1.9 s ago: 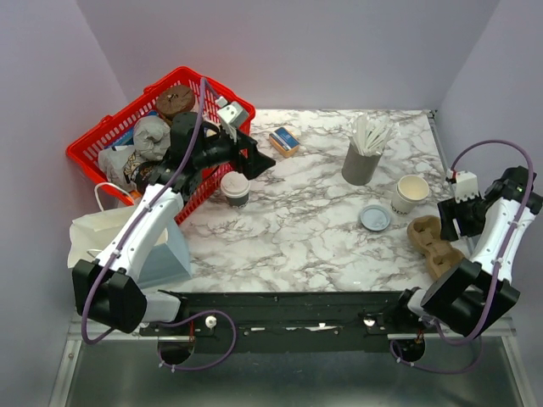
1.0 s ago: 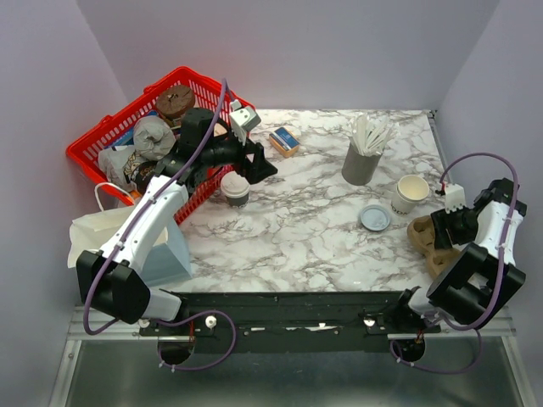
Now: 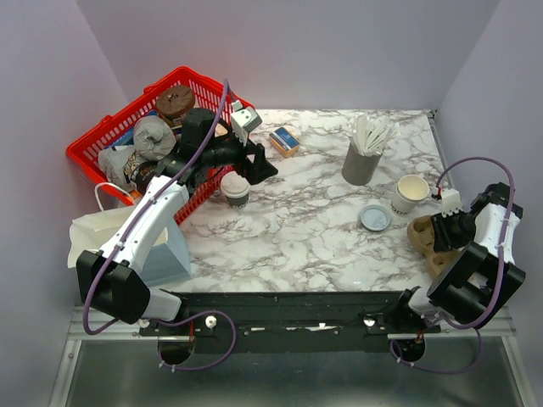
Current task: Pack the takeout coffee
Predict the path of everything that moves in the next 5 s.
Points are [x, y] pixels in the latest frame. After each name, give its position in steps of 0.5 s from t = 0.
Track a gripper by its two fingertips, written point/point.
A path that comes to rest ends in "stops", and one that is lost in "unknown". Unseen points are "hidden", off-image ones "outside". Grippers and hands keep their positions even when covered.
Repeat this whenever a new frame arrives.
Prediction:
light blue paper bag: [133, 244] [133, 244] [133, 244] [133, 244] [133, 244] [133, 244] [135, 244] [147, 242] [207, 238] [254, 221] [280, 183]
brown cardboard cup carrier: [437, 248] [436, 248] [445, 235] [441, 220] [437, 214] [432, 211] [429, 209] [427, 211] [425, 210] [428, 192] [410, 160]
robot's left gripper: [262, 151]/[278, 170] [262, 152]/[278, 171] [260, 137]/[277, 159] [133, 105]/[166, 134] [25, 158]/[67, 178] [67, 191]/[96, 211] [89, 204]/[108, 220] [121, 210]/[122, 212] [172, 211]/[172, 211] [215, 211]/[215, 211] [253, 175]/[253, 175]
robot's right gripper: [435, 249]/[445, 246] [436, 249]/[444, 247] [443, 237]/[451, 235] [438, 218]/[446, 216] [433, 212]/[440, 210] [427, 209]/[434, 206] [425, 208]/[432, 205] [424, 209]/[431, 207] [422, 210]/[429, 206] [423, 198]/[430, 194] [419, 156]/[427, 148]

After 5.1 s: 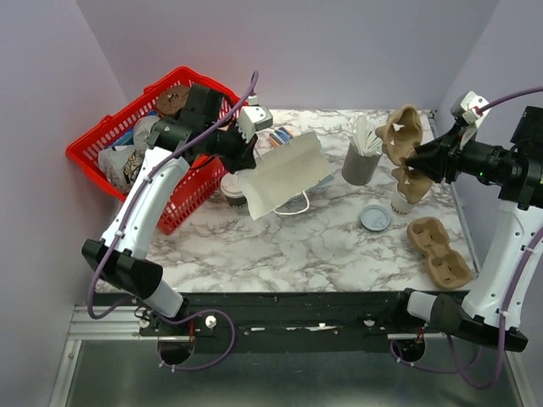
light blue paper bag: [285, 175] [294, 188] [293, 193] [293, 198] [295, 200] [297, 201] [298, 199] stops
brown cardboard cup carrier: [406, 153] [344, 153] [308, 181] [294, 195] [294, 205] [296, 209] [298, 208] stops
robot's left gripper: [256, 166]/[256, 166] [267, 172]/[267, 172] [266, 180]/[266, 180] [266, 181]/[266, 181] [266, 184]/[266, 184] [269, 189]/[269, 189] [271, 191]/[271, 191] [272, 193]/[272, 193] [274, 196]/[274, 196] [278, 193]/[278, 193] [281, 187]/[281, 188]
robot's right gripper: [408, 158]/[414, 149] [353, 162]/[355, 149] [309, 195]/[306, 183] [296, 196]/[292, 185] [297, 208]/[292, 198] [295, 206]/[290, 197] [300, 206]/[295, 197] [307, 207]/[302, 197] [305, 208]/[299, 199] [307, 208]/[302, 200] [299, 206]/[294, 198]

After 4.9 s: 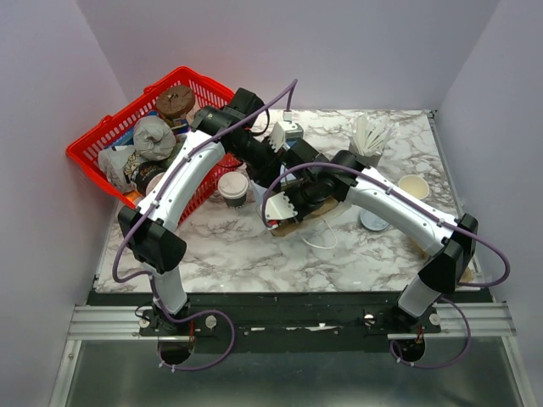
light blue paper bag: [300, 197] [300, 195] [305, 209] [304, 209] [307, 203] [311, 198] [319, 196] [325, 192] stops
brown cardboard cup carrier: [302, 208] [301, 203] [307, 212] [305, 210] [308, 206] [312, 201] [320, 195] [325, 192] stops
robot's left gripper: [280, 189]/[281, 190] [282, 183]/[282, 183] [283, 187]/[283, 187] [270, 157]/[278, 161] [253, 164]/[265, 170] [253, 172]/[266, 178] [254, 172]/[267, 177] [255, 172]/[267, 178] [255, 173]/[268, 178] [269, 146]/[279, 155] [308, 129]/[313, 146]
robot's right gripper: [301, 207]/[296, 199] [298, 202]/[294, 193] [305, 207]/[301, 198] [303, 209]/[299, 200] [304, 205]/[302, 196] [311, 203]/[309, 194] [319, 204]/[318, 195] [321, 200]/[321, 191] [320, 197]/[322, 175] [316, 163]/[324, 136] [345, 177]/[355, 145]

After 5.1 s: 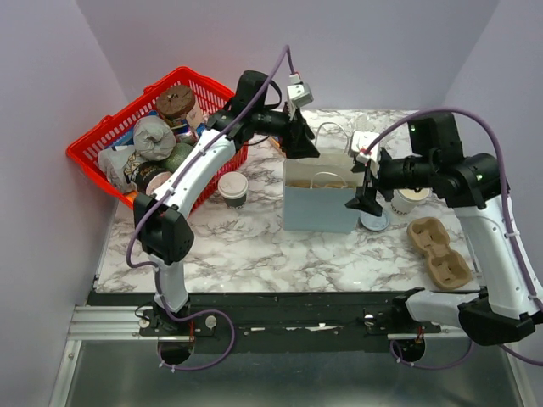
light blue paper bag: [326, 191] [326, 190] [325, 183] [325, 163] [315, 160] [299, 169] [299, 169] [300, 188] [303, 211] [306, 210] [308, 209]
brown cardboard cup carrier: [326, 192] [326, 192] [325, 191] hidden [326, 161] hidden hidden hidden [302, 206] [303, 211] [304, 216]
robot's left gripper: [315, 136]/[319, 153] [324, 118]/[332, 134] [334, 122]/[334, 122] [333, 85]/[333, 85] [328, 81]/[334, 94] [307, 78]/[320, 95] [260, 85]/[277, 100] [249, 104]/[266, 118] [249, 125]/[265, 137] [249, 140]/[264, 154] [282, 143]/[289, 164]
robot's right gripper: [346, 203]/[352, 171] [336, 195]/[337, 178] [333, 170]/[333, 170] [342, 132]/[342, 132] [335, 149]/[339, 134] [328, 157]/[339, 124] [313, 170]/[318, 142] [304, 184]/[304, 183] [314, 233]/[314, 233] [320, 236]/[320, 236] [317, 227]/[317, 227]

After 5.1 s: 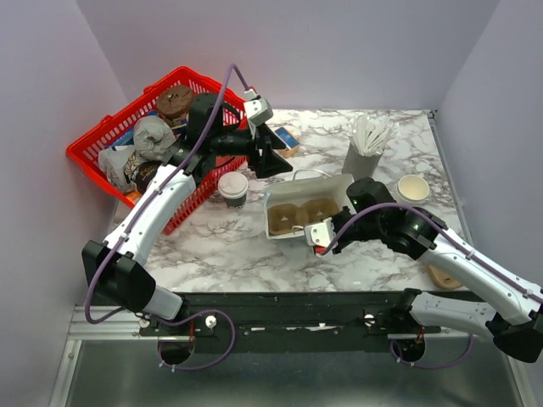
light blue paper bag: [309, 209] [312, 206] [307, 203] [309, 203] [312, 205] [320, 201] [319, 197] [317, 191] [315, 196] [314, 210] [314, 210]
robot's left gripper: [285, 145]/[292, 166] [289, 149]/[295, 171] [313, 161]/[313, 161] [316, 130]/[316, 130] [315, 124]/[316, 131] [307, 136]/[313, 159] [309, 141]/[313, 157] [316, 135]/[316, 135] [318, 115]/[318, 115] [297, 131]/[305, 152] [241, 116]/[258, 140]
robot's right gripper: [317, 227]/[317, 227] [316, 223]/[316, 223] [314, 216]/[314, 216] [313, 179]/[313, 179] [313, 190]/[313, 189] [315, 218]/[313, 183] [325, 209]/[325, 184] [325, 175]/[325, 174] [326, 164]/[326, 163] [322, 191]/[324, 156] [338, 155]/[349, 124]

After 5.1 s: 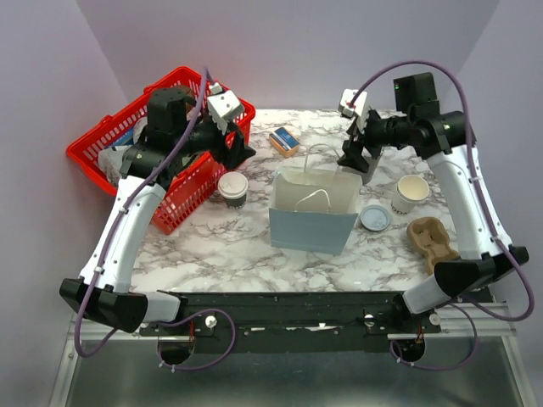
light blue paper bag: [314, 210] [314, 210] [314, 210] [322, 203] [324, 210] stops
brown cardboard cup carrier: hidden hidden hidden [319, 208] [320, 222] stops
robot's left gripper: [240, 127]/[256, 150] [228, 159]/[244, 179] [222, 166]/[238, 186] [221, 166]/[235, 192] [234, 159]/[243, 183] [238, 160]/[247, 184] [228, 172]/[240, 193] [228, 174]/[241, 195] [231, 172]/[244, 193] [234, 176]/[248, 196] [235, 170]/[250, 191]
robot's right gripper: [338, 162]/[346, 134] [337, 184]/[338, 160] [332, 180]/[332, 171] [336, 176]/[336, 176] [342, 182]/[342, 182] stops

